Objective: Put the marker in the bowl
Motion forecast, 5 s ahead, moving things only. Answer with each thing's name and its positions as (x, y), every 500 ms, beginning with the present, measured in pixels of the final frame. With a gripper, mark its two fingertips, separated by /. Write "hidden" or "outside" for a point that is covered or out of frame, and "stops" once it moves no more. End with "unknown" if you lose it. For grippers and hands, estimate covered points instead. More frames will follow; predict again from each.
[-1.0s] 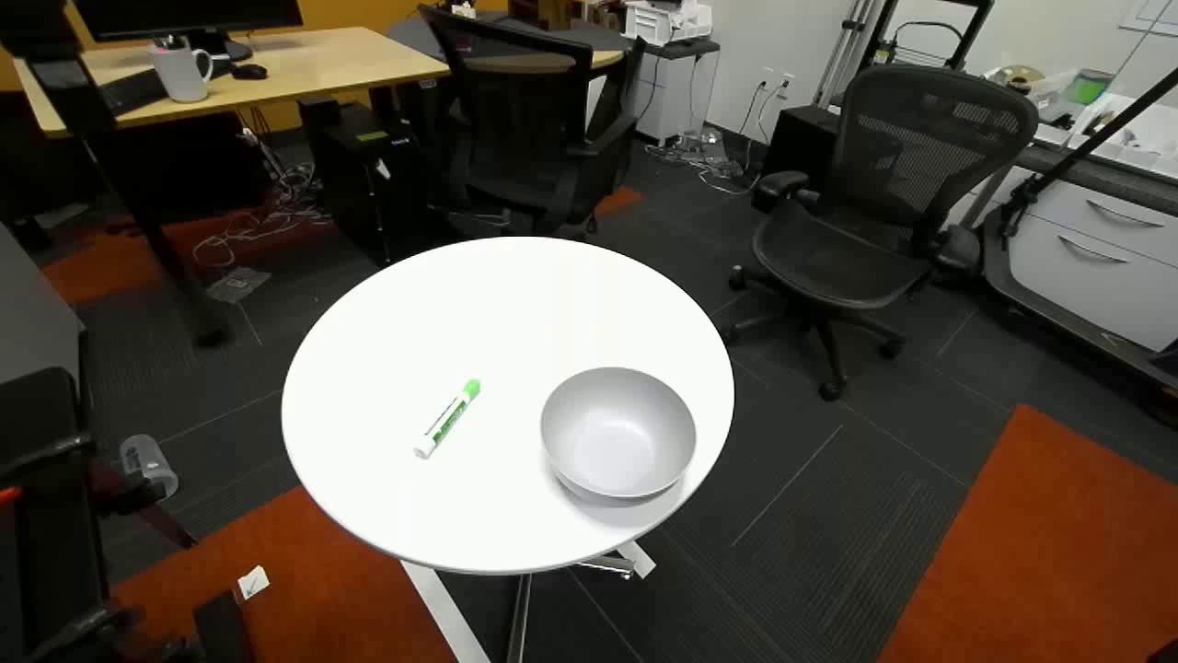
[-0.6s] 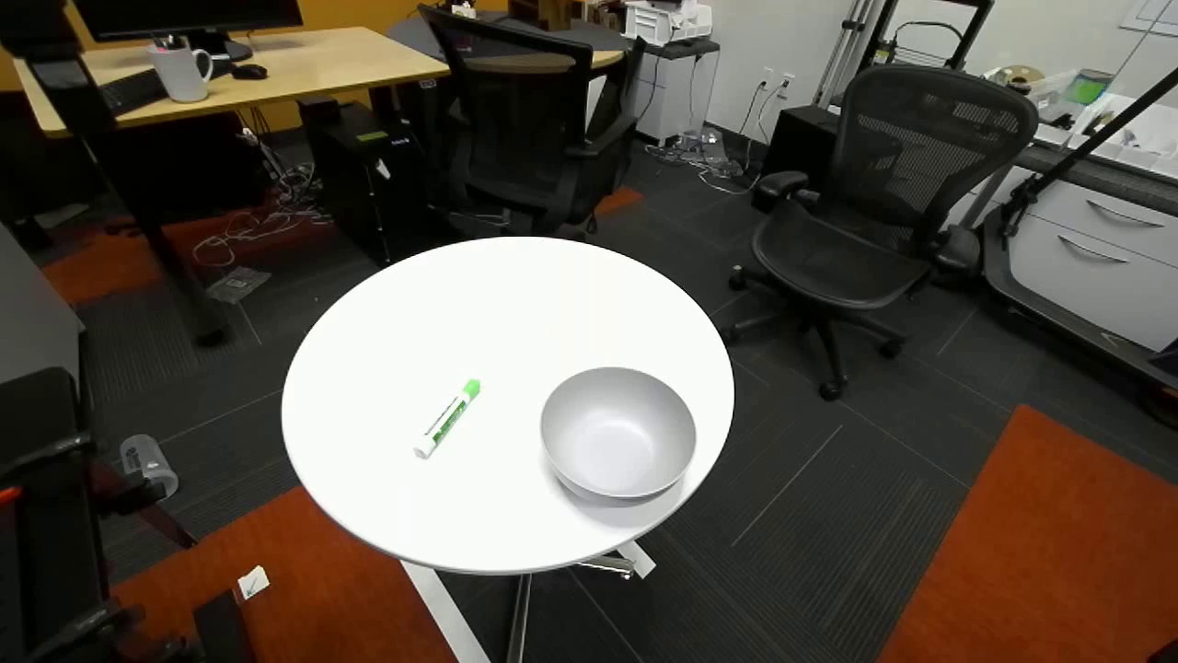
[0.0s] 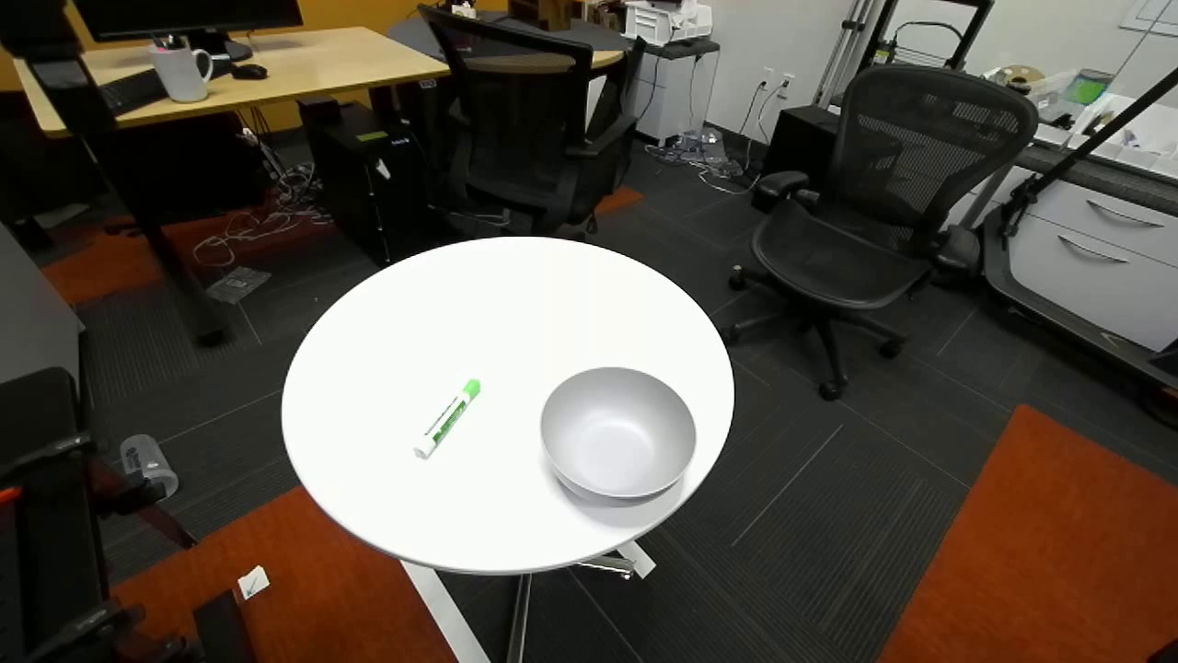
gripper: (107, 124)/(82, 85) (165, 196)/(128, 161) (303, 298)/(227, 267) (362, 347)/(278, 322) (370, 347)/(286, 323) (430, 351)/(353, 335) (445, 390)/(374, 372) (460, 406)/(393, 387) (489, 411)/(425, 391) (497, 415)/(446, 400) (488, 411)/(473, 406)

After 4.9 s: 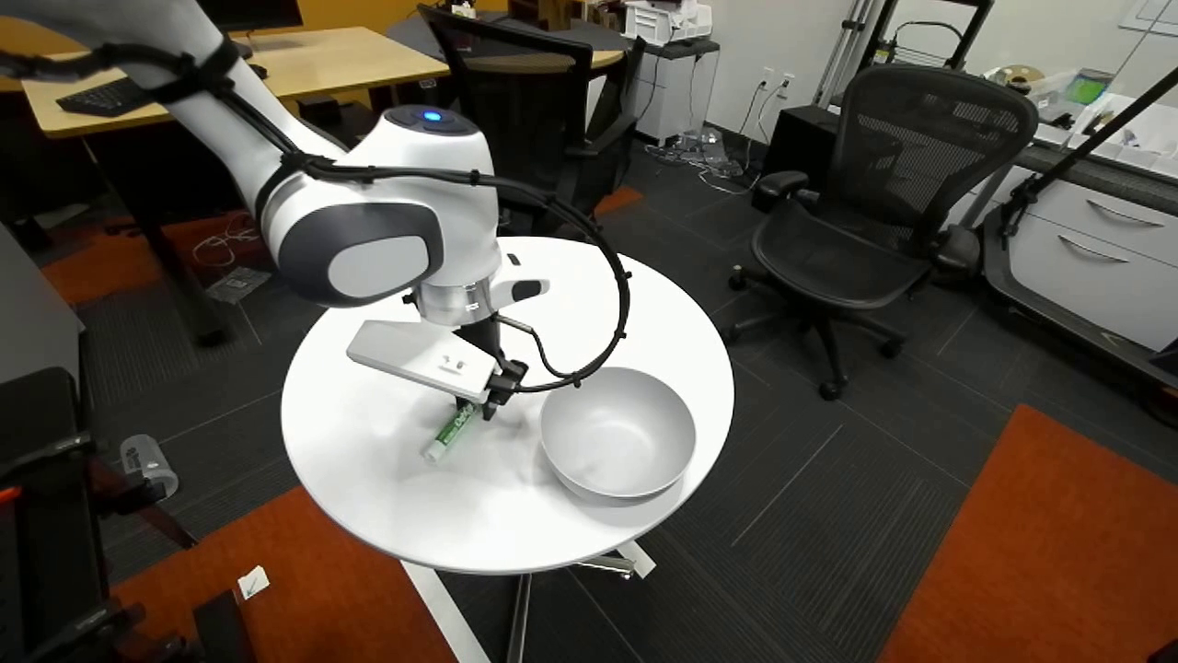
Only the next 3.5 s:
green and white marker: (456, 422) (468, 404) (497, 311) (540, 332) (583, 353) (612, 402) (611, 441) (614, 453)
gripper: (491, 413)/(466, 405) (487, 393)/(475, 389) (525, 297)/(512, 293) (584, 278)/(570, 271) (623, 340)/(610, 330) (648, 378)/(636, 367) (666, 406)/(624, 368) (681, 402)/(624, 352)

